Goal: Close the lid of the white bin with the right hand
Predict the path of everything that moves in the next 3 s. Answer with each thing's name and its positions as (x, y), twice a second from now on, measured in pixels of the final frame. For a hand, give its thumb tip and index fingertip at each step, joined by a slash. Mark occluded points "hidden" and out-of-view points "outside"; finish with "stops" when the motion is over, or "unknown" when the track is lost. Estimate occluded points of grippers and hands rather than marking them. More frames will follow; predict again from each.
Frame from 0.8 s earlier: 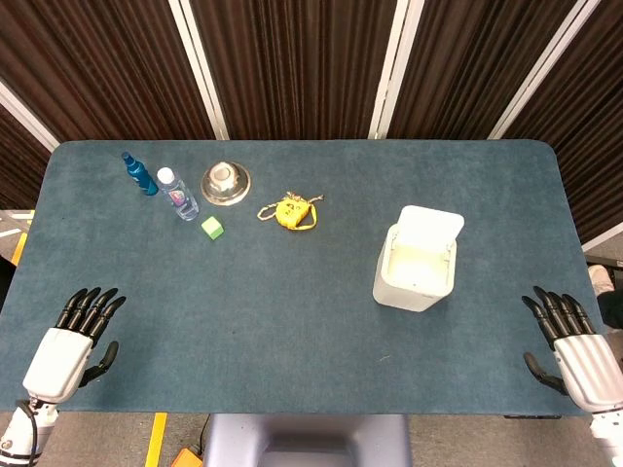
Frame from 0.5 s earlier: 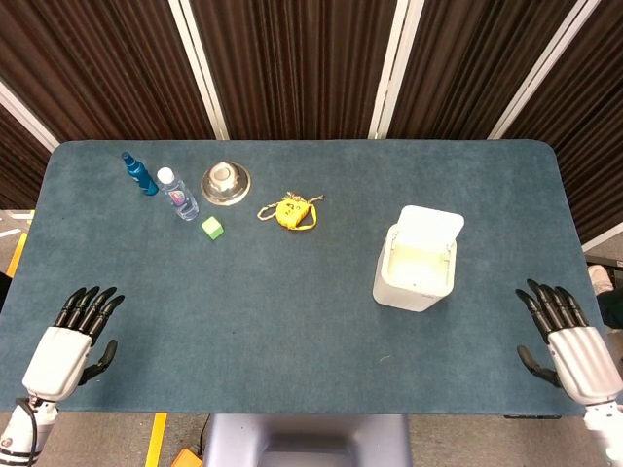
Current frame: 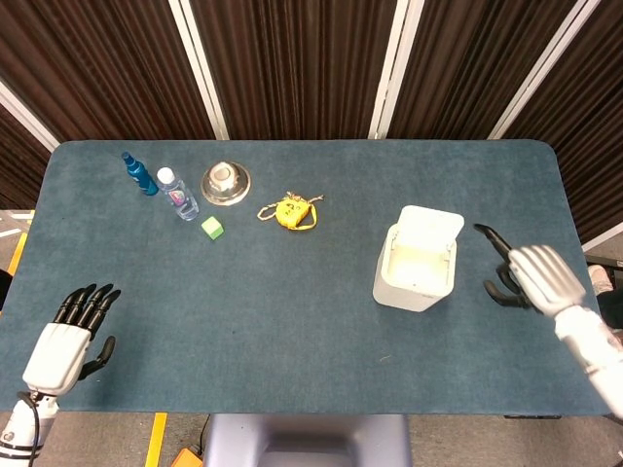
white bin lid: (428, 228) (428, 228) (428, 228) (423, 245) (421, 255) stops
right hand: (486, 282)/(475, 226) (458, 240)/(446, 188) (438, 249)/(424, 201) (448, 277)/(427, 230) (446, 310)/(421, 264) (452, 313)/(428, 263) (482, 336)/(467, 282)

